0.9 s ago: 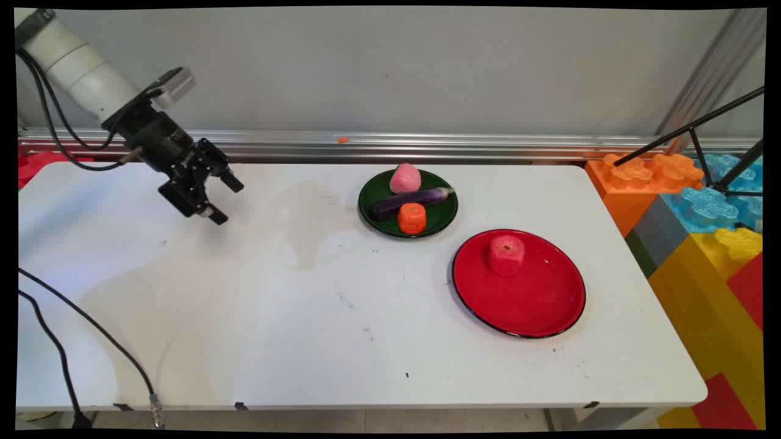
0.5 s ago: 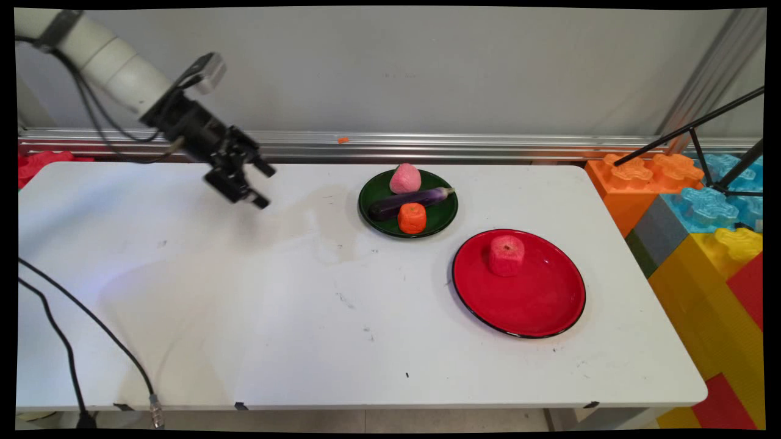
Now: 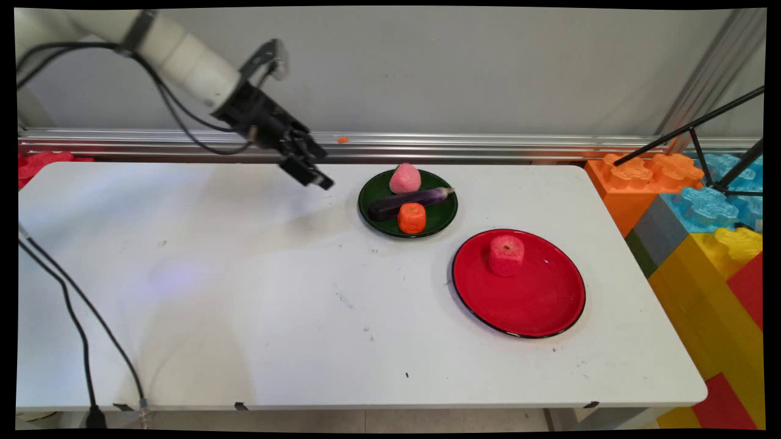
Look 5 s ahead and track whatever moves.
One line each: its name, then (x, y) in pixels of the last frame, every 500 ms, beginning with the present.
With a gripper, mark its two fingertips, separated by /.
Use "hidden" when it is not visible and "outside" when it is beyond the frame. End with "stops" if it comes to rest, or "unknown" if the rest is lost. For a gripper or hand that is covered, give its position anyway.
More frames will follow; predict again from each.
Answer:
orange carrot chunk: (412, 218) (412, 218) (412, 218) (412, 218) (412, 218) (417, 224) (422, 215) (429, 196) (439, 211) (432, 232) (401, 261)
black robot gripper: (330, 185)/(323, 156) (371, 196)/(366, 168) (391, 211)/(385, 182) (410, 226)/(403, 198) (420, 233)/(412, 205) (421, 231)/(417, 213) (426, 221)/(422, 203) (434, 201)/(429, 183) (444, 218)/(440, 197) (436, 241)/(436, 219) (405, 270)/(406, 247)

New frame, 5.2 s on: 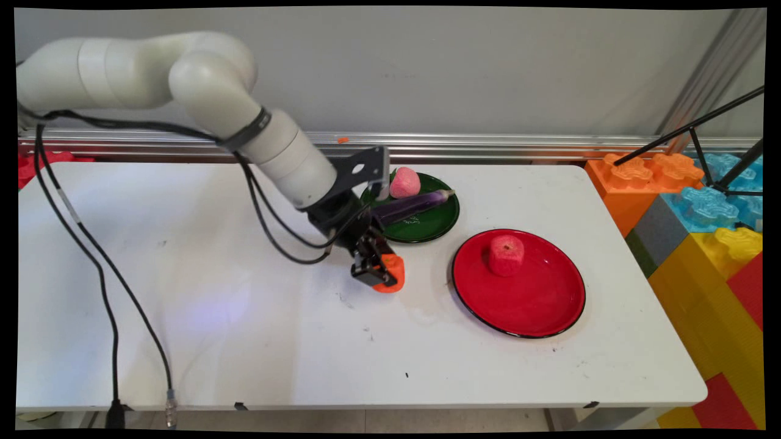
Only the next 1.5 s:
orange carrot chunk: (387, 273) (382, 285) (379, 293) (378, 296)
black robot gripper: (390, 283)/(392, 259) (384, 294)/(387, 270) (378, 303)/(383, 272) (372, 311)/(379, 268)

